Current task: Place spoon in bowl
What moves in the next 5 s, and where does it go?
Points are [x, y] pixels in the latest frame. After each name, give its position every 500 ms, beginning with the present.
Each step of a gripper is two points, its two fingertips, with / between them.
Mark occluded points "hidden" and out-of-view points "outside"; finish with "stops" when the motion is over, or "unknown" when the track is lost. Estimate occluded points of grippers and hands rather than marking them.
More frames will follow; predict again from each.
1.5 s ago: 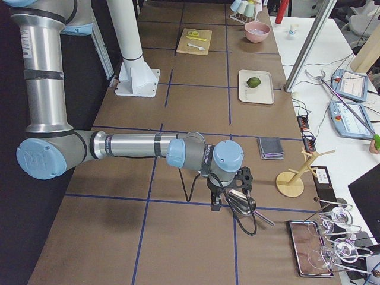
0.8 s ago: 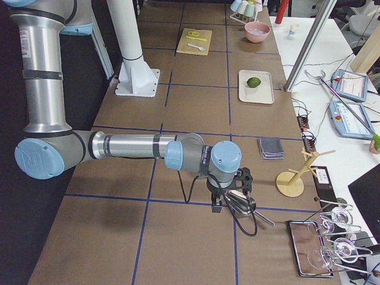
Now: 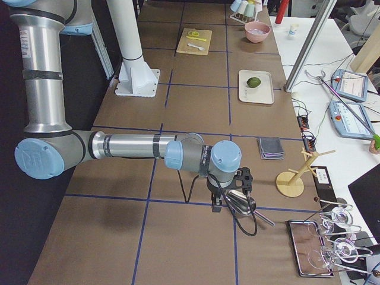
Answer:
light green bowl: hidden hidden hidden [207, 165] [207, 165] [207, 165] [209, 162] [214, 133] [220, 104] [215, 81] [208, 73]
robot's right gripper: [214, 184]/[215, 206] [217, 181]/[218, 203] [220, 167]/[221, 187] [215, 159]/[214, 178] [211, 162]/[209, 179] [208, 167]/[206, 182] [207, 172]/[207, 175] [211, 148]/[211, 149] [217, 112]/[217, 113] [212, 85]/[212, 86] [201, 80]/[200, 80]

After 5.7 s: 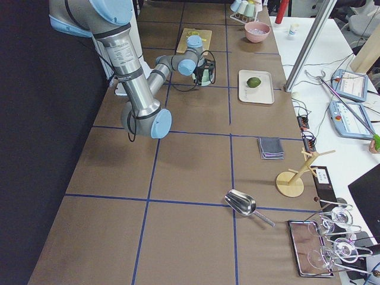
robot's left gripper: outside outside outside outside [221, 7]/[220, 12] [210, 22]/[210, 28] [203, 33]/[203, 39] [200, 39]/[199, 45] [198, 41]/[196, 48] [198, 44]/[196, 50] [197, 44]/[196, 50]
robot's right gripper: [200, 84]/[200, 85] [201, 83]/[200, 84] [201, 79]/[200, 85] [205, 74]/[202, 84] [213, 75]/[209, 85] [224, 84]/[223, 94] [228, 94]/[230, 106] [230, 99]/[232, 112] stops

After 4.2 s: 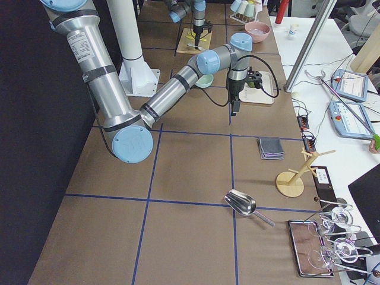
white spoon: [197, 47] [197, 47] [197, 47] [197, 47] [197, 47] [197, 48] [199, 49] [200, 52] [200, 61] [200, 70] [200, 76]
robot's left gripper: [197, 43]/[196, 49] [198, 44]/[196, 50] [197, 45]/[196, 50] [197, 46]/[196, 49] [197, 47]/[196, 48] [197, 46]/[197, 47] [198, 45]/[197, 46] [200, 54]/[200, 55] [200, 71]/[200, 72] [200, 74]/[201, 76] [200, 73]/[201, 76]
robot's right gripper: [230, 102]/[233, 115] [230, 102]/[233, 115] [231, 101]/[234, 114] [231, 101]/[234, 114] [231, 101]/[234, 114] [231, 101]/[234, 114] [232, 102]/[235, 115] [230, 112]/[234, 127] [226, 130]/[231, 147] [226, 133]/[232, 151] [228, 132]/[233, 150]

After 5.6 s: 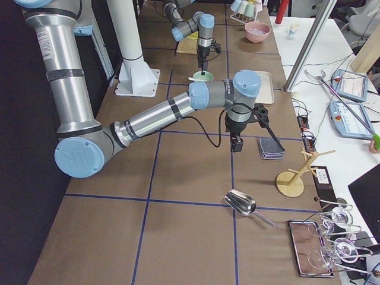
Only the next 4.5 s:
robot's left gripper: [199, 68]/[202, 75] [206, 47]/[207, 54] [215, 19]/[213, 26] [218, 3]/[215, 9] outside outside stops
robot's right gripper: [228, 132]/[233, 150] [227, 136]/[232, 154] [217, 164]/[222, 184] [216, 178]/[220, 199] [217, 173]/[220, 193] [215, 172]/[217, 193] stops

